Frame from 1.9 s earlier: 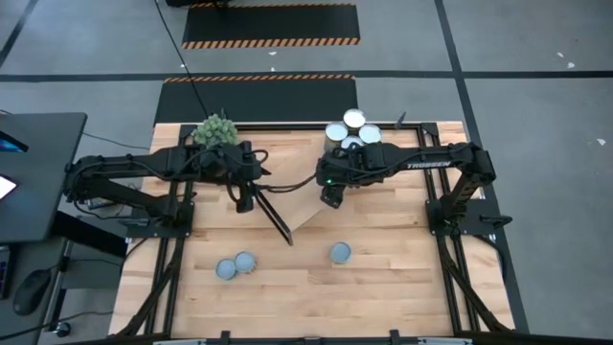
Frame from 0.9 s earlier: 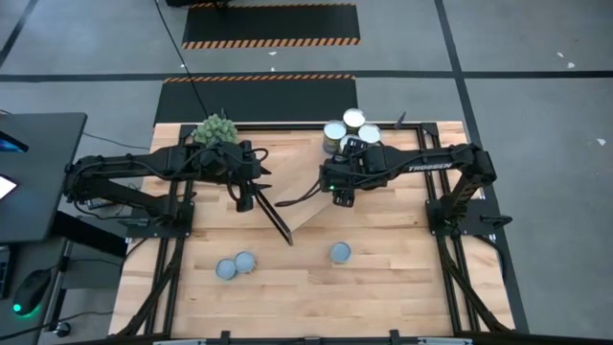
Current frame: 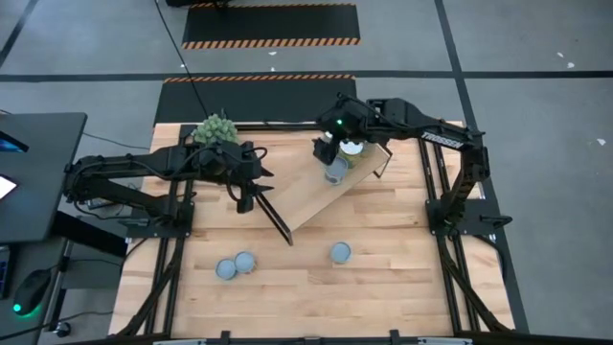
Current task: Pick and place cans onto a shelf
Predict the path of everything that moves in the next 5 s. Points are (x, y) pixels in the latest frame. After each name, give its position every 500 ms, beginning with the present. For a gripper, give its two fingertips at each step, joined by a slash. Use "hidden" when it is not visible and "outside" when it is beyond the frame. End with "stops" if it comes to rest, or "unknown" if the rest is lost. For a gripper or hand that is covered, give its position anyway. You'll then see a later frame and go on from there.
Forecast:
short grey can: (340, 253) (340, 253) (340, 253) (340, 253) hidden hidden hidden hidden hidden (309, 197) (305, 166)
robot's left gripper: (273, 176)/(274, 188) (255, 182)/(254, 194) (251, 179)/(250, 191) stops
robot's right gripper: (313, 141)/(326, 119) (308, 202)/(310, 175) (329, 241)/(328, 215) (335, 261)/(332, 237) (340, 269)/(330, 247) (343, 266)/(333, 244) (343, 265)/(334, 247) (338, 260)/(331, 243) (326, 240)/(321, 222) (306, 207)/(307, 187) (297, 172)/(301, 152)

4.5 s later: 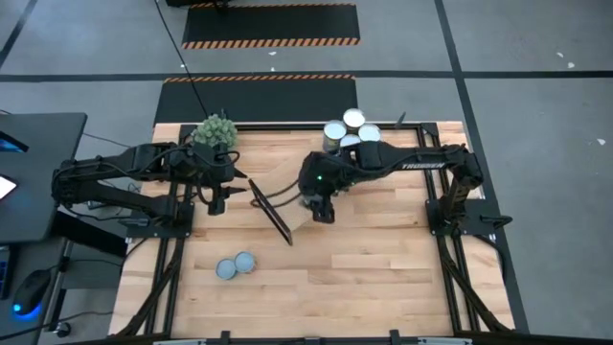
short grey can: (309, 197) (305, 166) (308, 160) (312, 158) hidden hidden hidden hidden (319, 155) stops
robot's left gripper: (248, 177)/(247, 190) (248, 177)/(248, 189) (248, 177)/(248, 189) (248, 177)/(248, 189) (248, 177)/(248, 189) (248, 177)/(248, 189) (248, 177)/(248, 189) (232, 220)/(228, 230) (230, 240)/(224, 258) (232, 248)/(230, 266) (230, 253)/(229, 274)
robot's right gripper: (306, 207)/(307, 187) (297, 172)/(301, 152) (303, 168)/(306, 150) (305, 168)/(309, 148) (307, 168)/(311, 147) (304, 163)/(308, 141) (307, 158)/(312, 137) (281, 182)/(284, 157) (282, 226)/(288, 198) (299, 284)/(306, 255) (302, 304)/(312, 276)

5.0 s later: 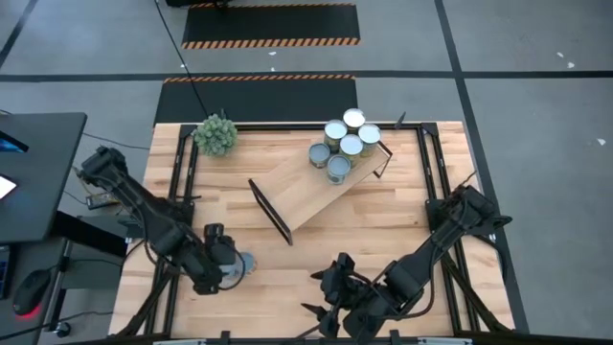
can with red and white label: (245, 263) (245, 263) (248, 261) (250, 263) (255, 272) (275, 252) (303, 211) (312, 191) (314, 187) stops
robot's left gripper: (230, 253)/(229, 274) (230, 255)/(231, 279) (248, 251)/(250, 275) (255, 256)/(256, 277) (257, 262)/(258, 281) (277, 275)/(275, 296) (305, 200)/(311, 219) (312, 178)/(320, 193) (315, 174)/(320, 192) (317, 171)/(322, 194) (297, 185)/(299, 210)
robot's right gripper: (302, 304)/(312, 276) (294, 296)/(304, 269) (293, 295)/(303, 268) (293, 295)/(303, 268) (295, 296)/(304, 269) (324, 281)/(335, 255) (341, 270)/(354, 246) (345, 257)/(361, 236) stops

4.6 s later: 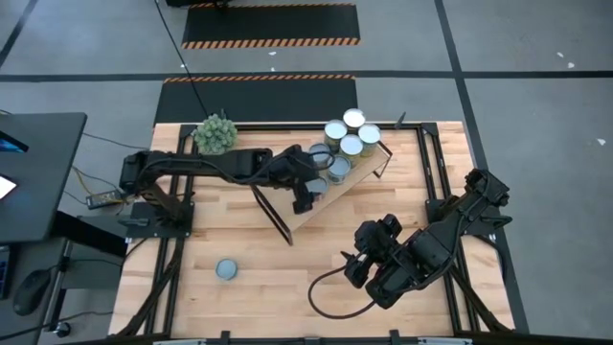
robot's left gripper: (316, 170)/(321, 194) (290, 192)/(291, 218) (244, 238)/(241, 265) (225, 255)/(222, 279) (221, 259)/(217, 282) (228, 255)/(228, 277) (233, 253)/(231, 276) (235, 255)/(234, 278) (232, 261)/(228, 283) (228, 263)/(223, 286) (227, 256)/(222, 279)

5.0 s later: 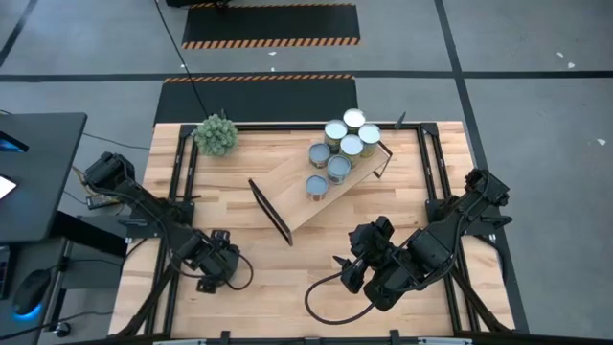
robot's left gripper: (227, 256)/(222, 279) (231, 253)/(229, 267) (230, 262)/(229, 264) (232, 254)/(232, 255) (250, 251)/(250, 251) (276, 189)/(276, 189) (285, 167)/(285, 167) (292, 160)/(292, 160) (289, 164)/(293, 167) (284, 165)/(289, 172) (281, 173)/(286, 180)

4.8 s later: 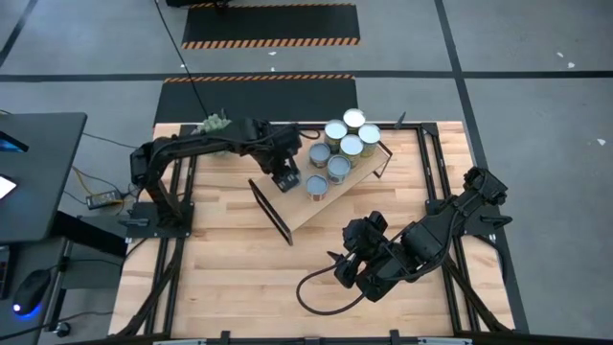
can with teal label: (291, 179) (291, 180) (291, 181) (292, 181) (293, 180) (295, 179) hidden hidden hidden (301, 143) (298, 150)
robot's left gripper: (281, 172)/(286, 178) (283, 171)/(285, 179) (286, 171)/(284, 189) (294, 169)/(288, 192) (294, 169)/(290, 191) (291, 165)/(292, 188) (295, 167)/(296, 183) (292, 160)/(292, 170) (296, 148)/(297, 159) (299, 136)/(300, 147) (300, 146)/(301, 157)
robot's right gripper: (328, 253)/(343, 231) (328, 253)/(343, 231) (328, 253)/(343, 231) (328, 253)/(343, 232) (326, 253)/(342, 232) (326, 253)/(341, 232) (326, 253)/(341, 232) (323, 251)/(338, 230) (322, 214)/(335, 193) (321, 183)/(336, 164) (328, 174)/(338, 153)

